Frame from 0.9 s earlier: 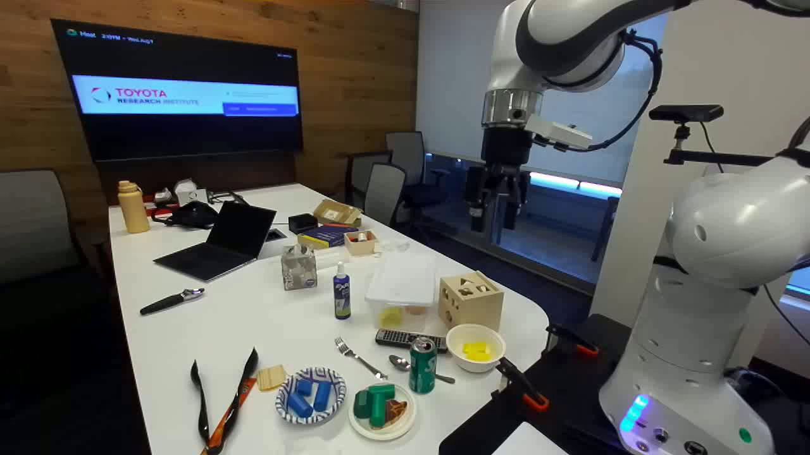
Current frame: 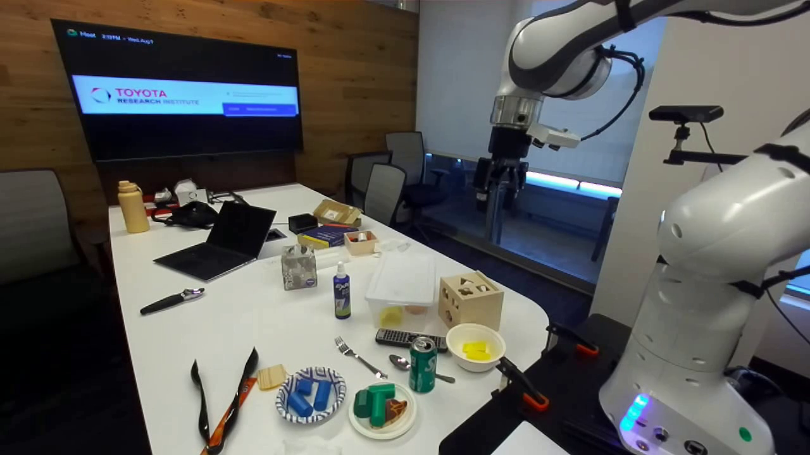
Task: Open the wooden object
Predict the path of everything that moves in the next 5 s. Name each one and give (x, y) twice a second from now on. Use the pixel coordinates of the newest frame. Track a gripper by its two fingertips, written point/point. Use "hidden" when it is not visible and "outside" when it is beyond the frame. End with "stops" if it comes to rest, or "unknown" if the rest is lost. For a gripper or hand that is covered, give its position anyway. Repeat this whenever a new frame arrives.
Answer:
gripper: (504, 210)/(481, 212) (497, 228)/(477, 231) (490, 248)/(469, 251) (489, 262)/(466, 264) (491, 275)/(468, 278) (487, 285)/(463, 287) (487, 287)/(463, 288) (482, 289)/(459, 290) (477, 286)/(453, 287) stops

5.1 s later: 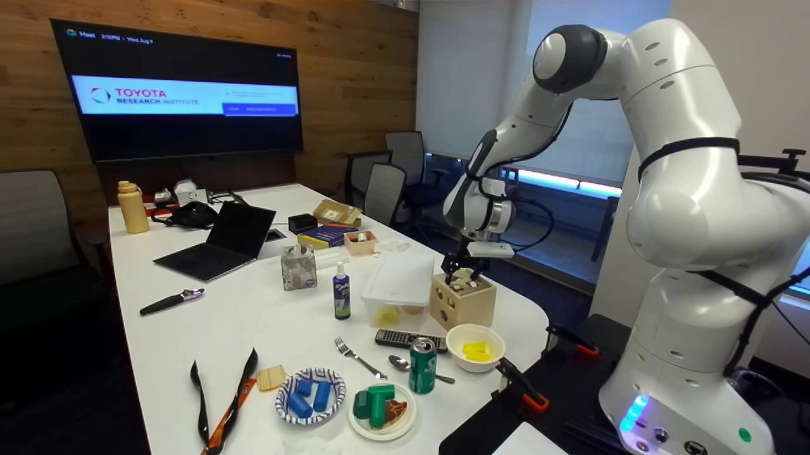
gripper: (473, 283)/(449, 283) (469, 280)/(446, 281) (465, 277)/(442, 279) (462, 274)/(439, 276) (459, 271)/(436, 273) (458, 268)/(435, 270) (456, 266)/(433, 268) (455, 265)/(432, 267) (452, 263)/(430, 265) (450, 262)/(428, 264) (442, 242)/(419, 242)

